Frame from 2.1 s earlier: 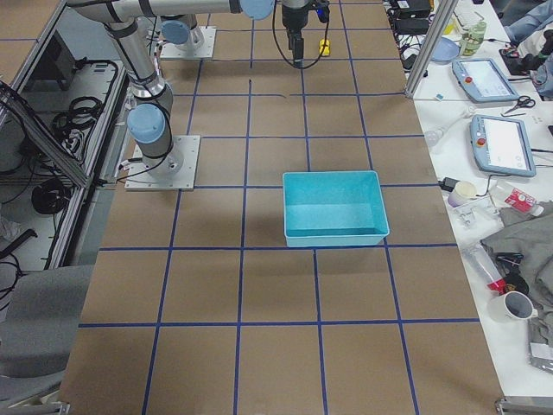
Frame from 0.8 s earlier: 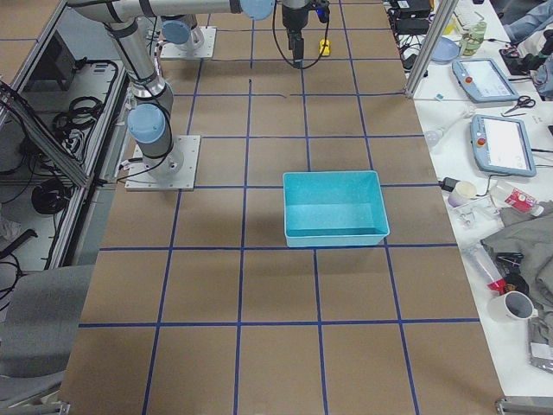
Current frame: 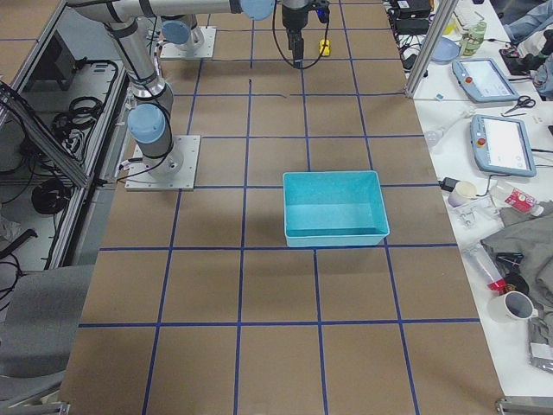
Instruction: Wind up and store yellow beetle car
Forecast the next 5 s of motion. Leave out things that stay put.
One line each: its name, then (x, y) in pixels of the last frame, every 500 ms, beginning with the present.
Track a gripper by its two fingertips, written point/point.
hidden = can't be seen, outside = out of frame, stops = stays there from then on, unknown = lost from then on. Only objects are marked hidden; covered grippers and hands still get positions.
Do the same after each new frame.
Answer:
robot's left gripper: outside outside outside outside outside/(318, 1) (302, 14)/(320, 17) (308, 28)/(326, 29) (312, 39)/(330, 39) (315, 46)/(332, 45) (317, 48)/(330, 47) (322, 48)/(330, 48)

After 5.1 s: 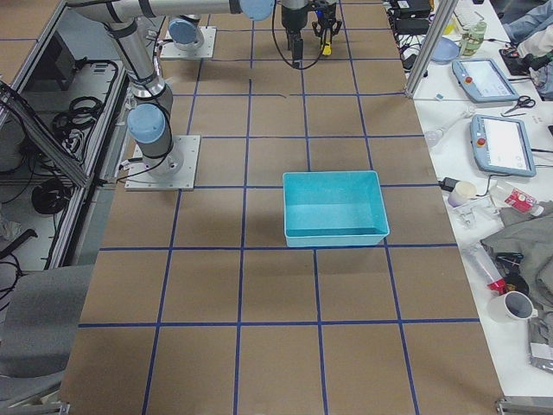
yellow beetle toy car: (327, 48) (329, 54) (331, 58) (330, 57) (330, 55) (329, 51) (328, 45) (326, 38) (324, 60) (323, 90) (321, 120)
robot's left gripper: (323, 48)/(331, 47) (328, 55)/(336, 54) (326, 60)/(335, 60) (326, 61)/(334, 60) (327, 57)/(335, 56) (326, 53)/(334, 52) (325, 46)/(333, 46) (322, 39)/(330, 39) (320, 30)/(328, 29) (320, 20)/(337, 17) outside

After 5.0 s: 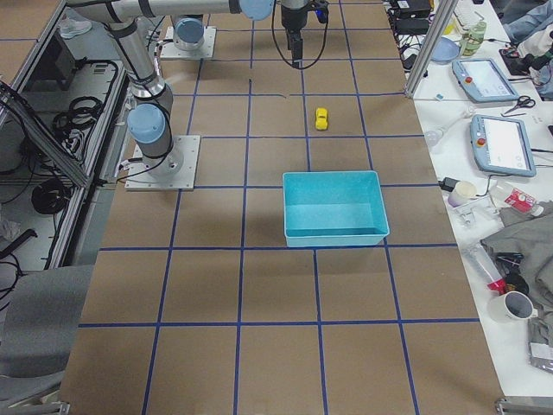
yellow beetle toy car: (321, 118) (314, 163) (314, 163) (314, 163) (314, 163) (314, 163) (314, 163) (314, 163) (316, 163) (316, 163) (318, 158)
robot's left gripper: outside/(338, 1) outside outside outside outside stops
robot's right gripper: (292, 52)/(296, 68) (292, 52)/(296, 68) (292, 52)/(296, 68) (298, 58)/(300, 75) (322, 72)/(313, 89) (330, 102)/(312, 113) (325, 129)/(304, 136) (329, 151)/(307, 156) (329, 157)/(308, 161) (327, 159)/(307, 163) (318, 160)/(306, 163)

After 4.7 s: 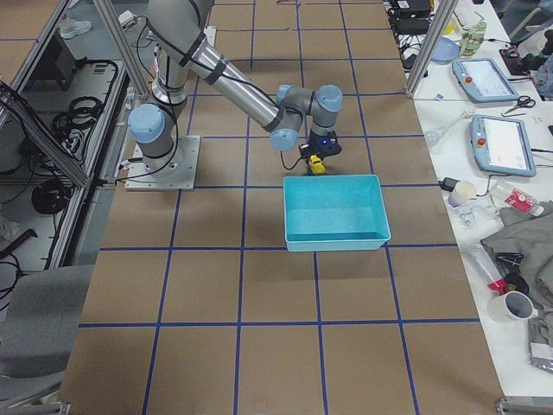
yellow beetle toy car: (316, 163) (319, 154) (321, 145) (331, 156) (333, 174) (331, 193) (328, 213) (325, 216) (322, 218) stops
robot's right gripper: (321, 161)/(307, 164) (318, 159)/(307, 162) (322, 144)/(311, 147) (336, 144)/(325, 147) (338, 181)/(326, 185) (339, 198)/(327, 202) (337, 200)/(325, 204) (341, 199)/(324, 204) (357, 161)/(333, 171) (344, 83)/(329, 99) (315, 39)/(314, 56)

